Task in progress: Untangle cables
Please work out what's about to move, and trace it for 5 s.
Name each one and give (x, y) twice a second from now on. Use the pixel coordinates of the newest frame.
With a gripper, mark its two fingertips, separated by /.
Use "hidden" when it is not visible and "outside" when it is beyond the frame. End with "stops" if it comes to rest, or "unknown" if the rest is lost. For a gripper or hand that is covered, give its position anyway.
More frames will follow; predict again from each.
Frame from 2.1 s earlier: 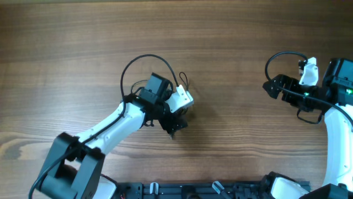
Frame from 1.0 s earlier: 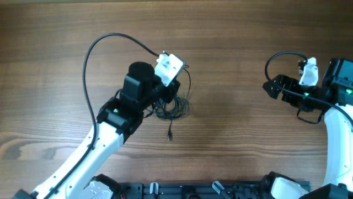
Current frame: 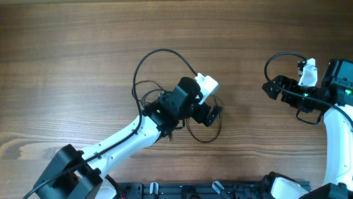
robot's left gripper: (201, 91)/(221, 109) (178, 81)/(196, 101) (172, 71)/(177, 98) (168, 73)/(169, 98) (176, 82)/(174, 103) (178, 85)/(176, 106) (171, 85)/(169, 107) (174, 87)/(171, 110) (170, 98)/(167, 120) (175, 89)/(171, 112) (175, 89)/(170, 112)

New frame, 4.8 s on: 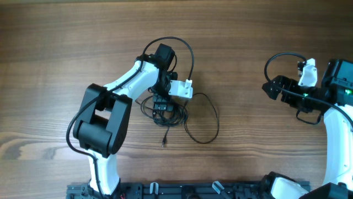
tangled black cables: (176, 114) (176, 114) (176, 114) (177, 114) (178, 112) (180, 107) (181, 71) (210, 82) (222, 88) (230, 96) (232, 102)
robot's left gripper: (175, 89)/(171, 112) (174, 87)/(169, 110) (174, 86)/(170, 109) (174, 88)/(170, 107) (173, 93)/(171, 101) (172, 93)/(172, 94) (173, 57)/(173, 58) (203, 62)/(203, 62) (222, 73)/(222, 73) (234, 85)/(234, 85) (238, 91)/(238, 91)
robot's right gripper: (263, 87)/(284, 96) (263, 87)/(284, 96) (263, 87)/(284, 96) (263, 87)/(284, 96) (263, 87)/(284, 96) (262, 87)/(282, 95) (256, 89)/(275, 89) (252, 95)/(270, 86) (249, 100)/(265, 87) (257, 88)/(277, 84) (266, 87)/(291, 88)

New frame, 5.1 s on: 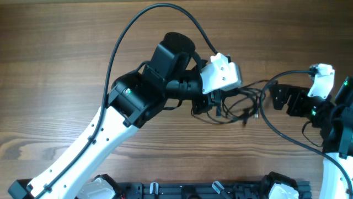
tangled black cables: (232, 103) (225, 102) (227, 102) (228, 102) (224, 88) (223, 76) (239, 75) (256, 75) (242, 61) (218, 54) (226, 73)
robot's left gripper: (238, 92)/(238, 92) (229, 85)/(229, 85) (224, 75)/(224, 76) (233, 85)/(233, 85) (218, 69)/(218, 69) (217, 52)/(217, 52) (237, 59)/(237, 59) (264, 61)/(265, 61) (245, 32)/(245, 33) (204, 15)/(204, 15) (228, 47)/(228, 48)
robot's right gripper: (271, 87)/(298, 91) (268, 91)/(295, 94) (249, 104)/(268, 92) (252, 93)/(270, 80) (263, 92)/(287, 96) (244, 115)/(256, 95) (239, 117)/(249, 90) (235, 120)/(243, 92) (234, 123)/(246, 102) (236, 117)/(251, 99) (243, 82)/(259, 68)

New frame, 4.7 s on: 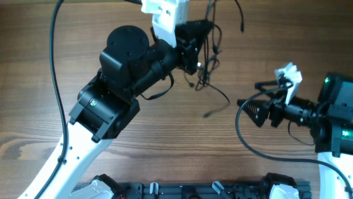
tangled black cables: (210, 55) (237, 85) (254, 83) (237, 76) (219, 67) (233, 66) (233, 76) (232, 84) (230, 87) (228, 83) (229, 86)
robot's left gripper: (210, 24)/(211, 24) (247, 67)/(248, 67) (250, 77)/(250, 77) (232, 56)/(232, 56) (219, 33)/(219, 33) (236, 35)/(236, 35) (257, 50)/(257, 50) (178, 22)/(201, 23) (172, 40)/(202, 42) (202, 52)/(225, 75) (213, 53)/(232, 83)
robot's right gripper: (239, 100)/(255, 85) (244, 80)/(260, 66) (265, 71)/(288, 82) (250, 84)/(273, 85) (240, 88)/(258, 83) (239, 88)/(257, 74) (246, 77)/(246, 77) (244, 86)/(244, 86) (245, 80)/(245, 79) (241, 78)/(241, 78) (242, 82)/(242, 82)

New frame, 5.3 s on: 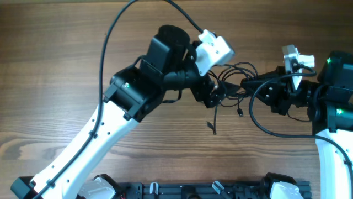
tangled black cables: (231, 87) (227, 88) (216, 79) (221, 77) (226, 83) (229, 88) (217, 76) (199, 61) (201, 74) (217, 88) (223, 88)
robot's left gripper: (222, 59)/(239, 88) (235, 77)/(235, 77) (214, 56)/(214, 56) (230, 57)/(230, 58) (238, 63)/(238, 63) (248, 74)/(248, 74) (235, 56)/(235, 56) (182, 27)/(182, 27) (204, 58)/(204, 58) (226, 71)/(226, 71) (234, 74)/(234, 74)
robot's right gripper: (242, 83)/(242, 83) (242, 83)/(242, 80) (242, 73)/(249, 72) (243, 74)/(246, 75) (241, 80)/(248, 76) (243, 80)/(252, 79) (249, 82)/(263, 85) (255, 83)/(272, 90) (238, 88)/(246, 76) (241, 93)/(242, 74) (242, 83)/(242, 83)

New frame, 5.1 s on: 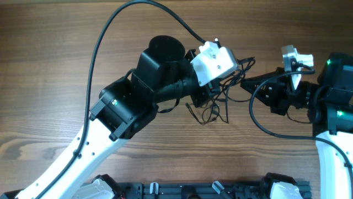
tangled black cables: (223, 88) (205, 66) (195, 60) (200, 48) (214, 56) (219, 69) (226, 81) (238, 92) stops
robot's left gripper: (233, 71)/(233, 71) (194, 43)/(194, 43) (175, 39)/(176, 39) (178, 9)/(178, 9) (220, 30)/(220, 30) (221, 44)/(221, 45) (235, 60)/(235, 60) (252, 82)/(252, 82) (245, 64)/(256, 104) (244, 66)/(255, 105) (248, 72)/(248, 72)
robot's right gripper: (242, 83)/(242, 83) (244, 82)/(244, 82) (247, 86)/(247, 86) (244, 95)/(244, 94) (248, 87)/(256, 82) (243, 91)/(256, 75) (244, 89)/(258, 67) (251, 76)/(258, 65) (254, 71)/(255, 71) (253, 73)/(253, 73) (251, 79)/(251, 79)

